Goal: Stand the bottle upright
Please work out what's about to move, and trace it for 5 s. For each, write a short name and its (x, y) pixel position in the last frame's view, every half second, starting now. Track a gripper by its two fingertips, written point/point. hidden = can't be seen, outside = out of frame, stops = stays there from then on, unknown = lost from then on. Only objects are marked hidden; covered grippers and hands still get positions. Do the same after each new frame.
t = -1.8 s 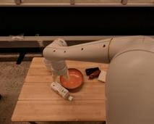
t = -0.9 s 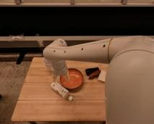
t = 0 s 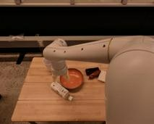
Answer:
robot's right gripper: (54, 82)/(69, 80) (54, 82)/(69, 80) (54, 91)/(69, 86) (54, 101)/(68, 94) (59, 104)/(73, 98) (61, 103)/(75, 98) (62, 101)/(75, 96) (61, 102)/(73, 95) (60, 105)/(71, 97) (63, 105)/(72, 99) (66, 101)/(67, 100)

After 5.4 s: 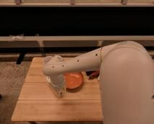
white-labelled plastic bottle: (54, 86) (44, 79) (44, 80) (46, 86) (54, 89) (62, 92) (72, 94) (77, 93) (79, 90) (81, 88) (84, 87)
robot's right gripper: (60, 95)/(61, 94) (51, 88)/(52, 87) (50, 88)/(51, 88) (53, 95)/(54, 94) (59, 99)/(60, 98) (68, 102)/(69, 101) (76, 104)/(77, 103) (84, 105)/(86, 104) (80, 100)/(82, 100) (78, 97)/(79, 97) (78, 97)/(79, 97)

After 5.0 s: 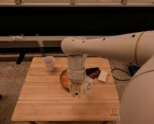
white-labelled plastic bottle: (84, 87) (84, 87) (84, 87) (84, 88) (83, 93) (81, 95) (78, 97) (78, 96) (77, 96) (75, 96) (74, 97)
robot's right gripper: (78, 97)/(79, 97) (78, 97)/(79, 97) (78, 97)/(79, 97) (77, 93)/(78, 94) (78, 95)/(79, 96) (76, 96)/(77, 97) (75, 97)/(75, 98) (76, 96)/(77, 97) (73, 93)/(79, 99) (67, 90)/(82, 102) (65, 90)/(82, 102)

